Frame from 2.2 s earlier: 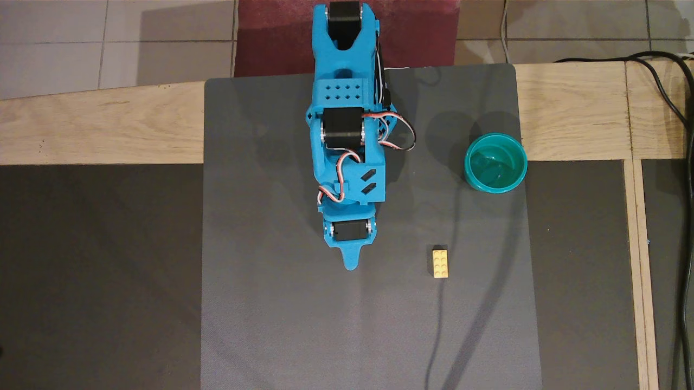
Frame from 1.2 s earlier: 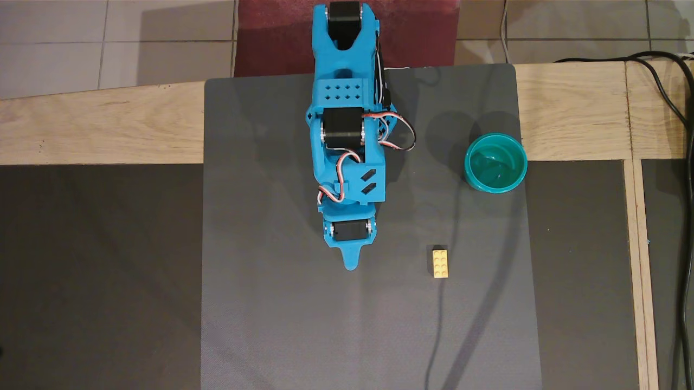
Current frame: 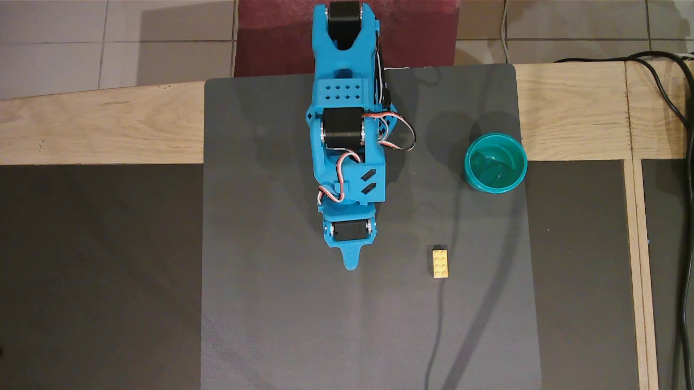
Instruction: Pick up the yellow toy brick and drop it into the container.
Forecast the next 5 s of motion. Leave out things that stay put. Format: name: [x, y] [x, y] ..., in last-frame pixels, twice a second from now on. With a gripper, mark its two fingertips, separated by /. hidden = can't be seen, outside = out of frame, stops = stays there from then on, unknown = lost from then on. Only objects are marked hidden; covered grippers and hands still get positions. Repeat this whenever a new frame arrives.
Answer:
blue robot gripper: [350, 268]/[350, 262] [360, 279]/[359, 273] [405, 290]/[403, 283] [437, 293]/[429, 278] [444, 274]/[429, 250] [446, 270]/[429, 245] [445, 272]/[428, 247] [441, 275]/[427, 250] [440, 274]/[429, 252] [460, 258]/[448, 238] [486, 239]/[471, 220]

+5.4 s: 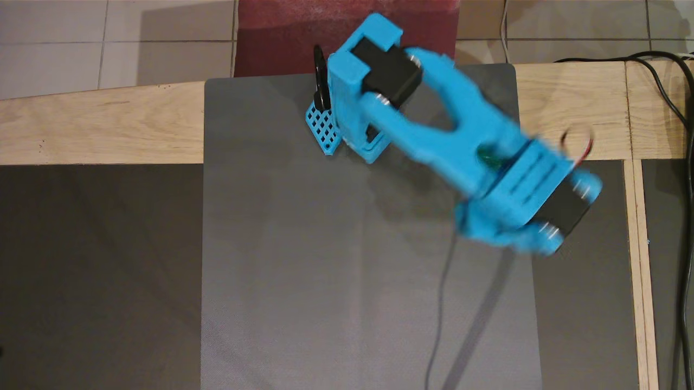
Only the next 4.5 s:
yellow toy brick: hidden hidden [505, 167] hidden hidden hidden [487, 168] stops
blue robot gripper: [506, 223]/[489, 206] [515, 195]/[494, 181] [518, 170]/[493, 163] [512, 192]/[489, 184] [500, 243]/[484, 230] [429, 285]/[424, 275] [358, 242]/[358, 236] [363, 259]/[363, 253] [365, 267]/[365, 262] [365, 270]/[364, 264]

